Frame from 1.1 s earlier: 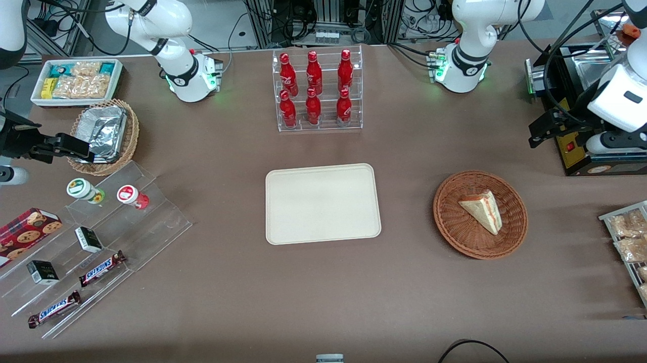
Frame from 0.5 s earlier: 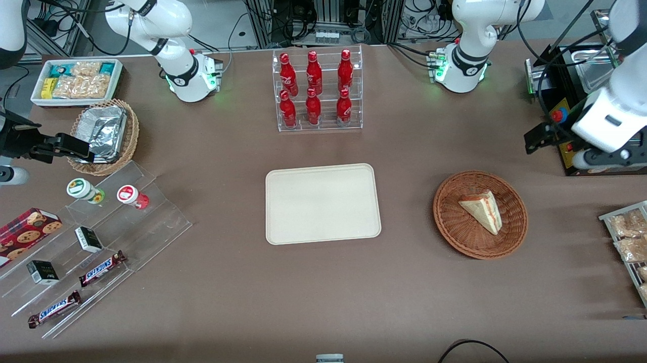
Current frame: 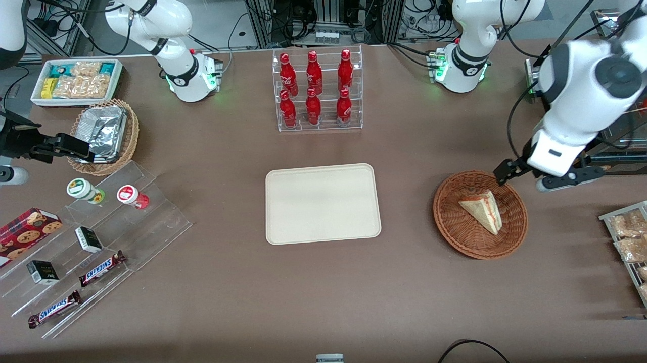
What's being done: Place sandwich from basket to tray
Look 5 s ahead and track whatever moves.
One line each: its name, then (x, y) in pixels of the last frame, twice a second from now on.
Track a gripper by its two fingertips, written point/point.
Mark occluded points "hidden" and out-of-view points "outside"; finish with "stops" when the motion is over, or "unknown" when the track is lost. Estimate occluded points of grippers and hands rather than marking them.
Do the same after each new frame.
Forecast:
triangular sandwich: (484, 210) (484, 210) (484, 210) (484, 210) (487, 209) (470, 195) (414, 183) (353, 187) (329, 194) (325, 197) (325, 198)
gripper: (500, 184)/(532, 175) (484, 202)/(506, 187) (476, 210)/(496, 194) (471, 211)/(489, 196) (481, 207)/(486, 202) (478, 187)/(483, 184) (409, 165)/(414, 164) (348, 169)/(353, 168) (326, 182)/(331, 182) (323, 186)/(328, 186) (322, 188)/(328, 188)

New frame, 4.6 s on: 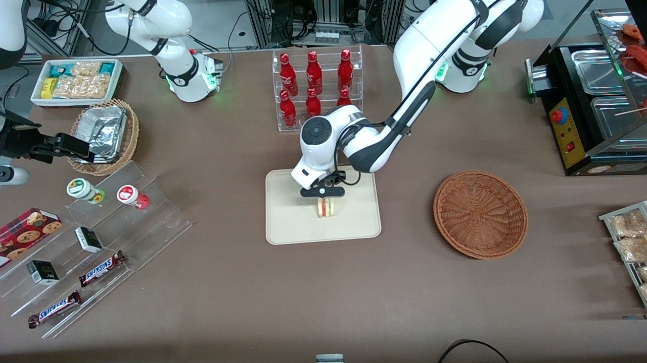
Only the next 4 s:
gripper: (323, 186)/(328, 186) (319, 188)/(331, 188) (310, 186)/(338, 185) (347, 177)/(380, 169) (414, 167)/(451, 160) (479, 151)/(520, 148) (524, 143)/(565, 141) (527, 136)/(568, 135) (528, 135)/(569, 134)

